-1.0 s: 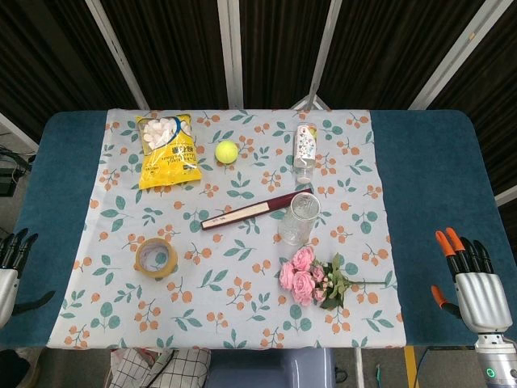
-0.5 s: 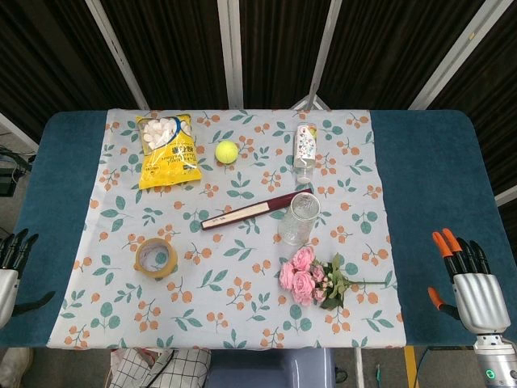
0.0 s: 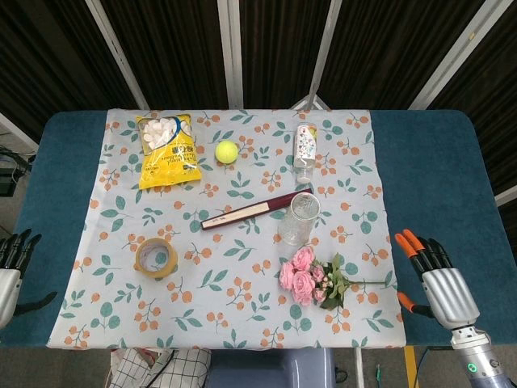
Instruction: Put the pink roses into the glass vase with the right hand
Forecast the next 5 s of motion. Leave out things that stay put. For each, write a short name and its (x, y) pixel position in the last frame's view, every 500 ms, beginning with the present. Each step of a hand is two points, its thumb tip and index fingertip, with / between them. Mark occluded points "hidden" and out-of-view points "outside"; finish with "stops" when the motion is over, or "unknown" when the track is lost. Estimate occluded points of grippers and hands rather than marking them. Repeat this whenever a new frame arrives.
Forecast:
pink rose bouquet: (316, 280) (316, 280) (316, 280) (311, 284) (318, 271) (356, 218) (385, 157) (377, 135) (352, 130) (324, 128) (315, 129)
right robot hand: (400, 293)/(397, 235) (356, 299)/(344, 243) (324, 297)/(308, 244) (313, 296)/(306, 268) (317, 284)/(313, 252) (360, 231)/(364, 196) (388, 172)/(403, 146) (375, 149)/(390, 134) (349, 141)/(365, 130) (322, 137)/(338, 126) (314, 136)/(328, 127)

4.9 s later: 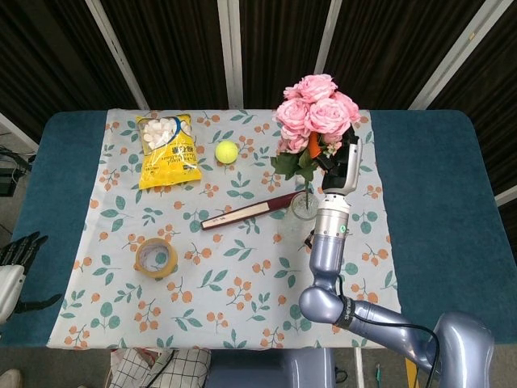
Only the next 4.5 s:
pink rose bouquet: (315, 127) (317, 138) (330, 151) (333, 173) (323, 192) (315, 192) (308, 192) (304, 194) (322, 193) (325, 193)
right robot hand: (313, 134)/(328, 125) (315, 144)/(329, 135) (329, 159)/(343, 145) (334, 182)/(348, 164) (326, 201)/(340, 178) (316, 202)/(330, 178) (304, 213)/(334, 151) (304, 219)/(338, 164) (321, 227)/(357, 174) (377, 266)/(404, 206)

